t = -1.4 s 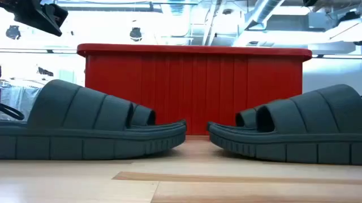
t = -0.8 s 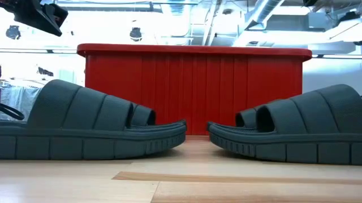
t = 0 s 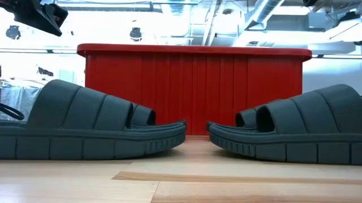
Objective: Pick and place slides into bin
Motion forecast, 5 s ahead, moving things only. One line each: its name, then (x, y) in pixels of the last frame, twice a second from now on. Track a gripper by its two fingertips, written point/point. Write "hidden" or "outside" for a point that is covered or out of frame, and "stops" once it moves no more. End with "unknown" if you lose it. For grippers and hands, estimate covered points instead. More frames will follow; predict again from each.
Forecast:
robot's left gripper: (59, 38)/(59, 38) (59, 38)/(59, 38) (59, 38)/(59, 38) (59, 38)/(59, 38) (59, 38)/(59, 38) (59, 38)/(59, 38) (59, 38)/(59, 38) (59, 38)/(59, 38) (59, 37)/(59, 37) (62, 35)/(62, 35) outside

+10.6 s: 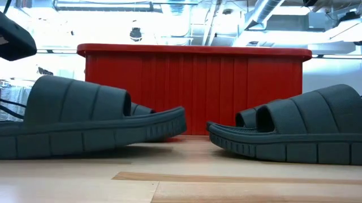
dark grey slide sandal: (75, 120) (73, 75) (72, 30) hidden hidden (158, 2) hidden hidden hidden hidden hidden
robot's left gripper: outside outside outside outside outside outside (161, 39)/(161, 39) (144, 56)/(144, 56) (139, 58)/(138, 58) (136, 74)/(135, 74) (135, 85)/(135, 84)

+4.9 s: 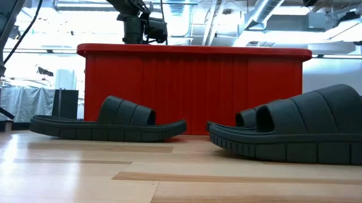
robot's left gripper: (134, 85)/(134, 85) (137, 84)/(137, 84) (136, 85)/(136, 85) (135, 86)/(134, 86) (136, 86)/(135, 85) (132, 92)/(131, 92) (135, 92)/(133, 92) (135, 92)/(132, 91) (130, 91)/(127, 92) (139, 63)/(139, 62) outside

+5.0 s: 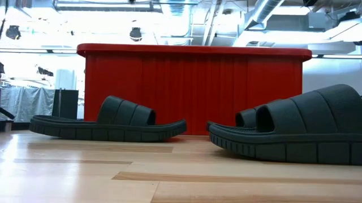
dark grey slide sandal: (308, 129) (308, 129) (308, 129) (308, 129) (308, 129) (308, 129) (308, 129) (309, 129) (305, 130) (298, 130) (298, 130)
robot's right gripper: outside outside outside outside (335, 4)/(333, 7) (339, 38)/(331, 59) (344, 108)/(326, 121) (339, 122)/(324, 127) (304, 117)/(294, 122) (291, 136)/(283, 139) (307, 122)/(299, 127)

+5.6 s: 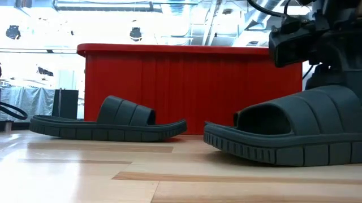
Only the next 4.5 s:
robot's right gripper: (353, 108)/(346, 120) (357, 52)/(344, 96) (297, 62)/(294, 100) (298, 76)/(296, 109) (293, 77)/(291, 110) (286, 81)/(287, 112) (291, 82)/(293, 113) (291, 82)/(293, 113) (292, 88)/(293, 108) (293, 95)/(293, 102)

